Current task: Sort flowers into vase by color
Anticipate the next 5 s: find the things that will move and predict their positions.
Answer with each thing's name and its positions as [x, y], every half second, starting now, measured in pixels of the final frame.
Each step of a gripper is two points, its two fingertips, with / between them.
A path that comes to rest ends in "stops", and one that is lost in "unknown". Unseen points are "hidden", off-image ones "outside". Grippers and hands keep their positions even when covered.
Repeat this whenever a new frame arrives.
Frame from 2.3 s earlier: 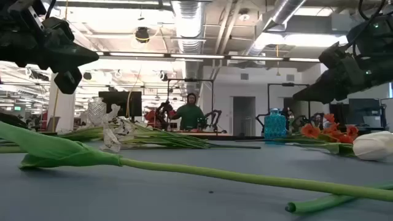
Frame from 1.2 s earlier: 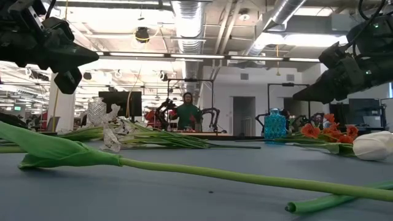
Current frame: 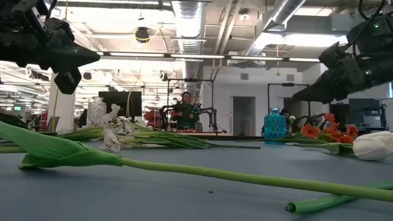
white blossom bunch: [97, 132] [97, 132] [97, 132] [97, 132] [97, 132] [97, 132] [97, 132] [97, 132] [97, 132] [121, 101] [137, 52]
robot's left gripper: [99, 59]/[99, 59] [102, 53]/[102, 53] [103, 36]/[103, 36] [109, 39]/[109, 39] [106, 53]/[106, 53] [72, 90]/[76, 89] [51, 106]/[61, 106] [39, 131]/[48, 131] [37, 143]/[44, 144] [71, 123]/[71, 123] [135, 42]/[135, 42]
robot's right gripper: [293, 98]/[293, 99] [293, 98]/[293, 99] [293, 98]/[293, 98] [287, 19]/[286, 22] outside outside outside outside outside stops

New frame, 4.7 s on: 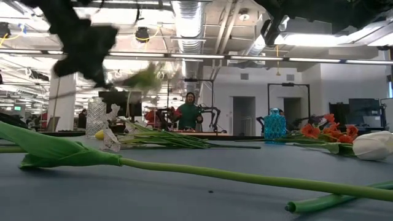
white blossom bunch: [136, 80] [137, 33] [132, 21] [124, 34] [129, 38] [128, 43] [129, 54] stops
robot's left gripper: [108, 88]/[108, 88] [132, 35]/[132, 35] [122, 46]/[122, 46] [114, 56]/[114, 56] [113, 61]/[113, 61] [113, 67]/[113, 67] [111, 77]/[112, 77] [107, 78]/[113, 79] [103, 82]/[110, 82] [89, 87]/[97, 86] [95, 82]/[100, 80]

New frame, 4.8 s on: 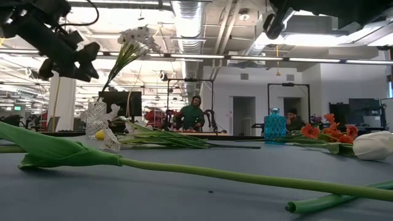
robot's left gripper: [91, 80]/[98, 78] [100, 83]/[105, 82] [117, 76]/[120, 75] [131, 72]/[131, 72] [130, 62]/[130, 62] [125, 50]/[125, 50] [120, 49]/[120, 49] [118, 68]/[120, 68] [139, 79]/[140, 79] [144, 83]/[144, 83] [145, 72]/[145, 72]

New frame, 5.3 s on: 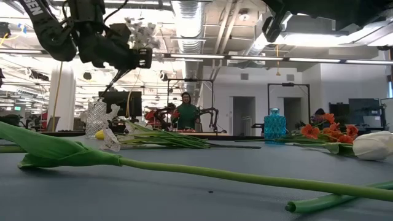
white blossom bunch: [130, 53] [107, 69] stops
white tulip: [353, 147] [353, 147] [353, 147] [353, 147] [353, 147] [353, 147] [333, 124] [300, 87] [262, 31] hidden [173, 3]
robot's left gripper: [139, 64]/[139, 64] [121, 53]/[121, 53] [130, 49]/[130, 49] [134, 38]/[134, 38] [112, 41]/[112, 41] [137, 48]/[135, 44] [144, 57]/[143, 37] [139, 58]/[135, 39] [133, 26]/[127, 12] outside [172, 2]/outside
robot's right gripper: outside outside outside outside [288, 7]/[286, 13] [332, 93]/[326, 93] [331, 142]/[313, 138] [322, 151]/[321, 150] [234, 30]/[234, 30] outside outside

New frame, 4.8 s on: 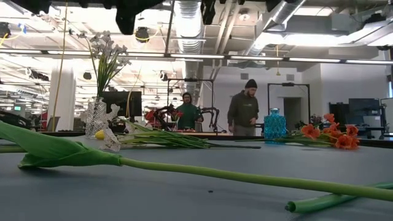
white tulip: [173, 3] [173, 3] [174, 3] [175, 3] [175, 3] hidden hidden [90, 3] [88, 5] [79, 11] [74, 34]
robot's left gripper: outside outside outside outside outside outside outside [95, 13]/[95, 13] [96, 32]/[96, 32] [82, 35]/[82, 35] [80, 55]/[80, 55]
robot's right gripper: outside outside outside outside outside outside/[181, 2] outside/[183, 10] outside/[184, 10] outside/[187, 4] outside/[188, 6] outside/[192, 5]

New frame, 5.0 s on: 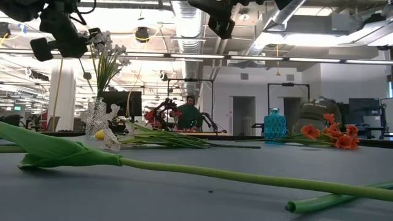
white blossom bunch: [106, 69] [110, 70] [119, 72] [115, 71] [114, 71] [113, 71] [113, 72] [113, 74] [114, 75] [104, 72] [109, 72]
white tulip: [74, 34] [79, 40] [80, 44] [86, 50] [93, 55] [99, 61] [100, 66] [101, 71] [101, 72] [92, 72] [95, 73]
robot's left gripper: [80, 55]/[80, 55] [86, 61]/[86, 61] [87, 61]/[87, 61] [92, 62]/[92, 62] [100, 73]/[100, 73] [103, 80]/[103, 80] [100, 79]/[100, 79] [98, 86]/[99, 86] [94, 88]/[101, 88] [83, 85]/[90, 86] [86, 87]/[93, 86]
robot's right gripper: outside/[192, 5] outside/[195, 3] outside/[199, 3] outside/[199, 4] outside/[203, 1] outside outside outside/[203, 0] outside outside/[203, 0] outside/[202, 1]

